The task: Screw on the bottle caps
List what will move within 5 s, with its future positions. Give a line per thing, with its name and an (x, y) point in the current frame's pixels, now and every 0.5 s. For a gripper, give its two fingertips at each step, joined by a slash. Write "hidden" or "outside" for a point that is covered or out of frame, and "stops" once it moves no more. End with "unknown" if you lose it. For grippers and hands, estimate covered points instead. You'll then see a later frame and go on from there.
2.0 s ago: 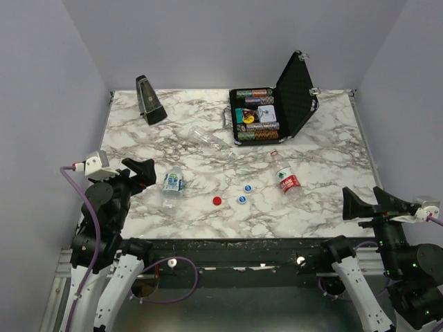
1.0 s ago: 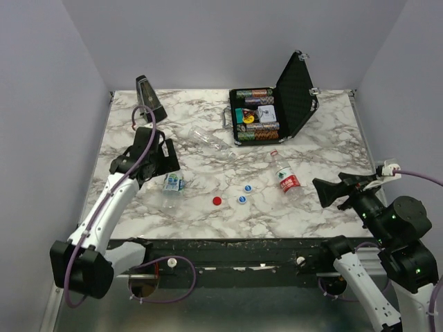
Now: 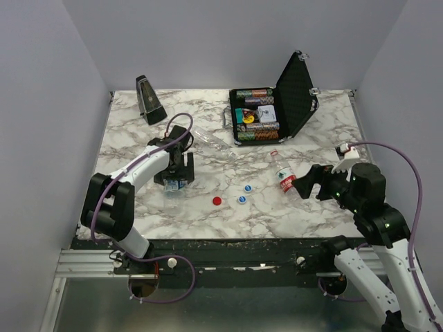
blue-labelled bottle: (174, 189) (175, 189) (176, 188) (191, 165) (198, 167) (200, 175) (194, 173) (195, 171) (195, 171) (197, 172) (201, 173)
robot's left gripper: (165, 183)/(188, 182) (165, 186)/(187, 183) (168, 189)/(185, 186) (184, 164)/(200, 167) (193, 164)/(204, 180) (196, 169)/(206, 186) (190, 166)/(202, 182) (190, 165)/(203, 181) (191, 165)/(203, 180) (192, 165)/(204, 180) (195, 167)/(206, 182)
robot's right gripper: (293, 180)/(314, 178) (287, 182)/(308, 179) (283, 182)/(303, 179) (278, 182)/(296, 178) (263, 180)/(281, 176) (244, 183)/(264, 177) (241, 186)/(257, 181) (244, 186)/(253, 183) (244, 188)/(252, 186) (244, 189)/(251, 186) (244, 185)/(250, 183)

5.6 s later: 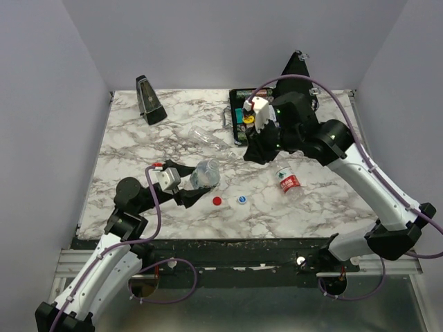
blue-labelled bottle: (205, 175) (209, 179) (213, 184) (214, 187) (214, 188) (215, 190) (217, 190) (218, 186) (219, 182) (221, 182) (225, 188)
robot's left gripper: (202, 169)/(210, 187) (207, 175)/(213, 194) (212, 178)/(216, 197) (213, 178)/(216, 199) (213, 180)/(216, 200) (214, 182)/(217, 202) (217, 183)/(220, 203) (216, 178)/(222, 197) (215, 176)/(223, 194) (216, 173)/(225, 190) (226, 184)/(230, 202)
robot's right gripper: (245, 157)/(249, 152) (240, 166)/(242, 159) (234, 175)/(235, 168) (232, 179)/(233, 172) (228, 183)/(229, 175) (228, 184)/(229, 177) (231, 185)/(234, 179) (230, 177)/(236, 173) (231, 173)/(237, 172) (220, 166)/(239, 154) (245, 185)/(248, 160)

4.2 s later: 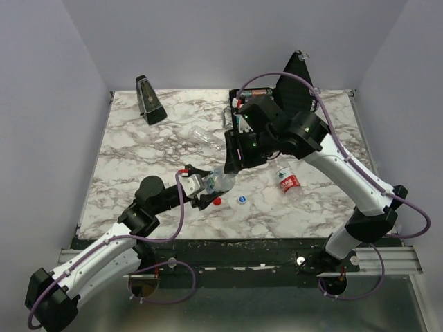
blue-labelled bottle: (219, 181) (221, 183) (228, 190) (229, 192) (228, 188) (225, 170) (225, 169) (231, 186) (234, 192) (233, 188) (230, 169)
robot's left gripper: (215, 174)/(223, 192) (219, 176)/(227, 193) (227, 186)/(230, 205) (228, 186)/(230, 205) (228, 184)/(230, 203) (216, 160)/(226, 176) (216, 155)/(228, 171) (230, 183)/(232, 201) (236, 187)/(235, 206) (234, 183)/(235, 202) (219, 156)/(231, 171)
robot's right gripper: (224, 171)/(240, 167) (228, 168)/(243, 150) (246, 190)/(247, 166) (242, 188)/(241, 170) (240, 182)/(239, 176) (230, 157)/(235, 155) (226, 155)/(241, 147) (246, 181)/(249, 160) (244, 188)/(243, 169) (243, 182)/(243, 176) (233, 152)/(238, 149)

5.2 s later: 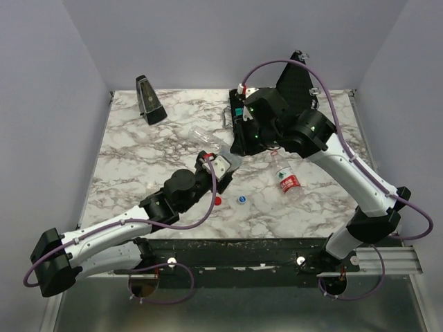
blue-labelled bottle: (228, 161) (221, 168) (230, 188) (233, 190) (230, 177) (227, 170) (226, 166) (247, 156) (309, 133) (325, 131) (322, 134)
blue and white cap: hidden (226, 154) (237, 173) (239, 175) hidden hidden hidden hidden hidden hidden hidden
robot's left gripper: (218, 155)/(233, 168) (214, 164)/(226, 178) (231, 183)/(232, 202) (234, 184)/(234, 203) (228, 172)/(234, 190) (222, 162)/(233, 178) (222, 162)/(233, 178) (200, 149)/(220, 162) (166, 153)/(190, 155) stops
robot's right gripper: (234, 150)/(239, 148) (232, 157)/(242, 140) (242, 181)/(242, 159) (238, 183)/(237, 172) (237, 169)/(238, 166) (226, 164)/(237, 152) (229, 154)/(232, 151) (245, 136)/(247, 135) (328, 109)/(333, 109) (331, 123)/(335, 124) (327, 127)/(331, 127)

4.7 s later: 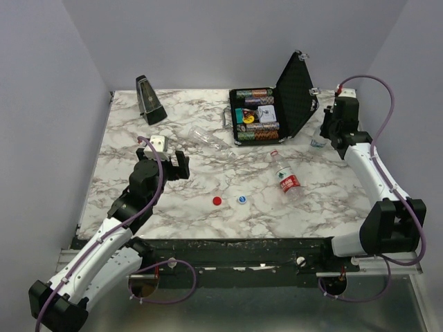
clear unlabelled bottle: (210, 142) (210, 142) (210, 142) (210, 142) (210, 142) (210, 142) (210, 142) (210, 142) (210, 142) (208, 148) (211, 158)
robot's left gripper: (163, 154)/(188, 156) (164, 154)/(188, 157) (164, 154)/(188, 156) (164, 154)/(188, 157) (165, 155)/(189, 157) (169, 156)/(193, 158) (179, 161)/(201, 168) (203, 141)/(217, 158) (212, 125)/(224, 138) (206, 136)/(220, 146) (199, 147)/(214, 156)
robot's right gripper: (327, 127)/(331, 128) (328, 126)/(334, 128) (325, 127)/(335, 130) (322, 124)/(341, 128) (324, 122)/(343, 126) (311, 114)/(335, 114) (285, 145)/(303, 140) (273, 166)/(290, 159) (274, 175)/(290, 166) (274, 178)/(290, 169) (274, 179)/(290, 170)

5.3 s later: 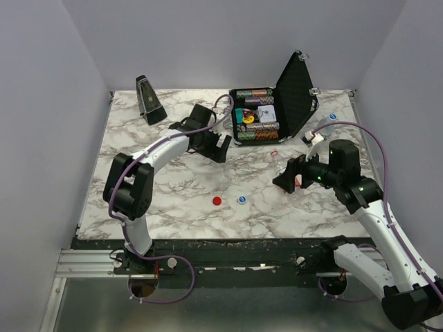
clear unlabelled bottle: (217, 162) (220, 163) (219, 161) (215, 157) (207, 147) (194, 167) (191, 169) (189, 169) (191, 170) (195, 175) (202, 180)
robot's left gripper: (208, 152)/(225, 160) (211, 159)/(230, 161) (210, 161)/(228, 163) (208, 153)/(222, 157) (203, 147)/(216, 159) (192, 160)/(205, 175) (190, 161)/(203, 175) (188, 160)/(202, 174) (190, 161)/(203, 175) (195, 166)/(207, 181) (208, 174)/(216, 191)
robot's right gripper: (274, 180)/(290, 169) (274, 180)/(290, 169) (275, 181)/(290, 170) (275, 178)/(291, 168) (259, 179)/(275, 169) (242, 195)/(258, 185) (238, 202)/(251, 195) (237, 202)/(247, 196) (239, 202)/(246, 197) (240, 200)/(245, 197) (232, 174)/(237, 170)

